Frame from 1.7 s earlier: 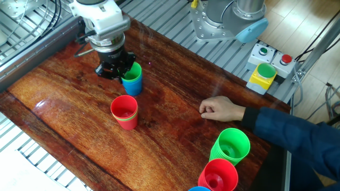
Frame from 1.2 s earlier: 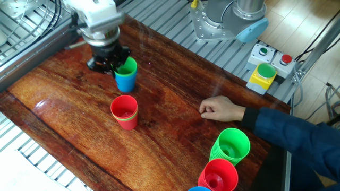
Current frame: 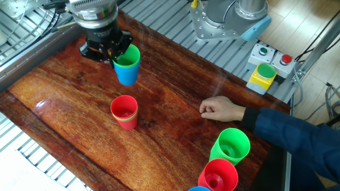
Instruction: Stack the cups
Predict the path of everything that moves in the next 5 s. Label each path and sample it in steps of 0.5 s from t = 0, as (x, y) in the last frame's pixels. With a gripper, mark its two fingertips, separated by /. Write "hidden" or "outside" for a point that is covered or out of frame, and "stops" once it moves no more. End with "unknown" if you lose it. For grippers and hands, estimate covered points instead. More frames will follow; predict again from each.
nested green and blue cups: (126, 64) (127, 68) (128, 71) (127, 75) (125, 80) (123, 87) (123, 94) (124, 95) (125, 95) (125, 100) (124, 105)
gripper: (116, 66)/(116, 66) (117, 68)/(116, 68) (117, 69)/(117, 69) (115, 73)/(114, 73) (113, 73)/(112, 73) (109, 86)/(109, 86) (110, 93)/(109, 94) (112, 95)/(112, 95) (114, 96)/(112, 97) (121, 96)/(109, 100) (111, 87)/(110, 87)

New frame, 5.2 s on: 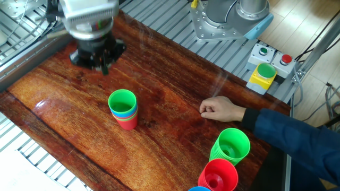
gripper: (106, 72)/(106, 73) (128, 77)/(128, 77) (138, 86)/(137, 86) (128, 76)/(127, 76) (111, 89)/(110, 89) (111, 79)/(111, 79) (104, 63)/(104, 63) (102, 69)/(101, 69) (106, 72)/(106, 72) (121, 63)/(120, 63) (130, 64)/(130, 64)

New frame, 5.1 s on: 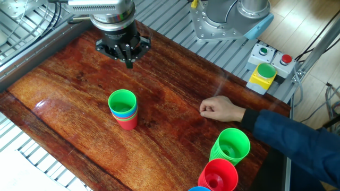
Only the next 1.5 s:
gripper: (130, 65)/(130, 65) (126, 69)/(125, 69) stops

